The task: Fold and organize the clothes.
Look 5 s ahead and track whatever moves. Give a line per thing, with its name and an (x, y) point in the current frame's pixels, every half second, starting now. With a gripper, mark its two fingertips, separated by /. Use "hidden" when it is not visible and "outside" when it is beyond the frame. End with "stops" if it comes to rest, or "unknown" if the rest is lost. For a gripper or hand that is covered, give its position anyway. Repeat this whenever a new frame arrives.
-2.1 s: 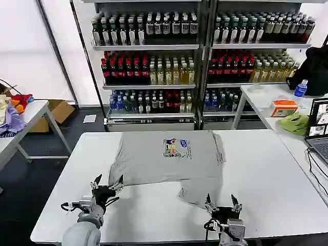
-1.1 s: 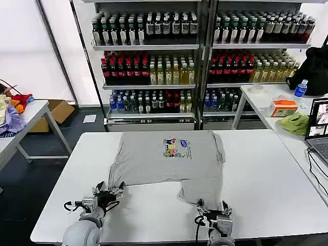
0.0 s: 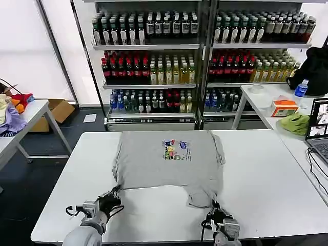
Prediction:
gray printed T-shirt: (171, 162) (171, 157) (171, 151) (171, 149) stops
robot's left gripper: (119, 185)/(120, 185) (119, 169)/(119, 169) (124, 156)/(124, 156) (124, 146)/(124, 146) (118, 144)/(133, 143) (118, 144)/(132, 143) (115, 147)/(130, 146) (116, 149)/(131, 148) (114, 150)/(129, 149) (119, 152)/(123, 152) (122, 156)/(122, 156)
robot's right gripper: (217, 190)/(217, 190) (222, 169)/(222, 169) (219, 151)/(219, 151) (213, 139)/(213, 139) (201, 137)/(217, 136) (199, 134)/(215, 134) (205, 134)/(221, 135) (216, 144)/(232, 146) (214, 151)/(230, 152) (221, 157)/(221, 157) (218, 163)/(218, 163)

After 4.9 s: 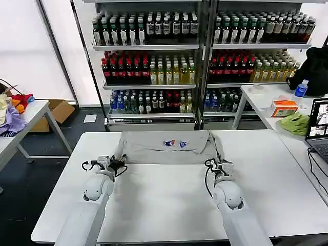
gray printed T-shirt: (170, 148) (171, 149) (172, 157) (177, 177) (179, 184) (179, 187) stops
robot's left gripper: (122, 155)/(122, 155) (121, 161)/(121, 161) (116, 170)/(116, 170) (117, 194)/(117, 194) (109, 209)/(128, 210) (111, 210)/(131, 211) (99, 181)/(119, 183) (111, 157)/(128, 161) (121, 147)/(135, 150) (120, 150)/(134, 152) (127, 155)/(127, 155)
robot's right gripper: (218, 162)/(218, 162) (222, 165)/(222, 165) (232, 171)/(232, 171) (241, 199)/(241, 199) (233, 211)/(255, 213) (241, 198)/(264, 201) (249, 167)/(272, 170) (223, 143)/(241, 141) (211, 139)/(226, 136) (204, 138)/(218, 136) (199, 143)/(213, 141)

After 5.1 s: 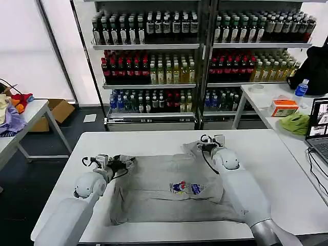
gray printed T-shirt: (179, 187) (179, 187) (179, 187) (179, 184) (179, 185) (179, 189) (179, 193) (179, 194) (180, 199) stops
robot's left gripper: (128, 157)/(128, 157) (129, 159)/(130, 159) (129, 158)/(130, 158) (127, 151)/(127, 151) (126, 154)/(126, 154) (128, 159)/(128, 159) (129, 168)/(129, 168) (123, 167)/(124, 167) (125, 177)/(125, 177) (124, 186)/(124, 186) (116, 182)/(132, 186)
robot's right gripper: (199, 143)/(211, 142) (205, 145)/(205, 145) (205, 143)/(205, 143) (208, 134)/(208, 134) (217, 138)/(217, 138) (227, 149)/(227, 149) (234, 159)/(234, 159) (237, 165)/(237, 165) (235, 177)/(235, 177) (236, 187)/(236, 187) (233, 187)/(251, 187)

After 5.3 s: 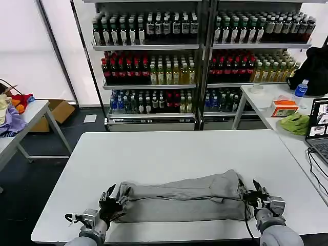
gray printed T-shirt: (182, 200) (182, 200) (182, 200) (157, 196) (99, 188) (112, 190) (119, 191) stops
robot's left gripper: (114, 184)/(131, 187) (124, 192)/(125, 192) (124, 193)/(124, 193) (107, 183)/(107, 183) (36, 160)/(36, 160) (81, 169)/(81, 169) (132, 178)/(132, 178) (136, 178)/(153, 182) (145, 180)/(161, 182) (114, 169)/(131, 167) (84, 175)/(102, 174)
robot's right gripper: (238, 177)/(256, 178) (237, 169)/(256, 170) (239, 165)/(259, 166) (238, 161)/(258, 163) (235, 160)/(255, 162) (239, 166)/(259, 169) (239, 174)/(260, 177) (237, 175)/(257, 178) (233, 174)/(253, 176) (223, 170)/(242, 171) (220, 169)/(239, 170)

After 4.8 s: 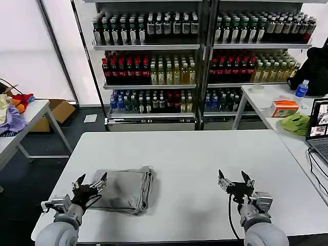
gray printed T-shirt: (119, 191) (119, 191) (120, 190) (112, 188) (91, 184) (94, 180) (129, 180) (148, 182) (151, 184) stops
robot's left gripper: (90, 173)/(108, 171) (83, 181)/(100, 179) (96, 185)/(96, 185) (92, 183)/(92, 183) (48, 167)/(48, 167) (84, 166)/(84, 166) (151, 172)/(151, 172) (166, 171)/(183, 172) (146, 158)/(163, 158) (112, 159)/(130, 157) (107, 161)/(125, 160)
robot's right gripper: (221, 169)/(240, 170) (219, 169)/(238, 170) (218, 170)/(237, 171) (218, 168)/(237, 168) (216, 166)/(234, 167) (220, 169)/(239, 170) (225, 176)/(244, 177) (218, 178)/(236, 179) (196, 170)/(213, 173) (179, 183)/(187, 184) (180, 185)/(180, 185)

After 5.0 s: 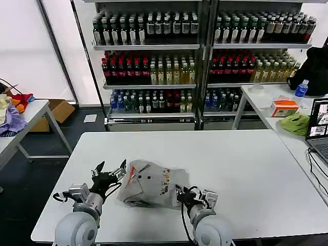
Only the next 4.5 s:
gray printed T-shirt: (153, 186) (167, 184) (182, 182) (196, 180) stops
robot's left gripper: (107, 161)/(125, 160) (104, 163)/(122, 161) (107, 164)/(125, 162) (109, 167)/(127, 165) (105, 172)/(123, 170) (103, 177)/(122, 175) (105, 180)/(124, 178) (107, 180)/(126, 178) (105, 180)/(124, 178) (101, 175)/(120, 173)
robot's right gripper: (180, 185)/(180, 185) (187, 184)/(187, 184) (210, 175)/(226, 176) (213, 161)/(231, 159) (187, 156)/(203, 151) (181, 165)/(197, 160) (183, 166)/(199, 163) (190, 169)/(206, 166) (190, 174)/(207, 172) (208, 162)/(226, 161)

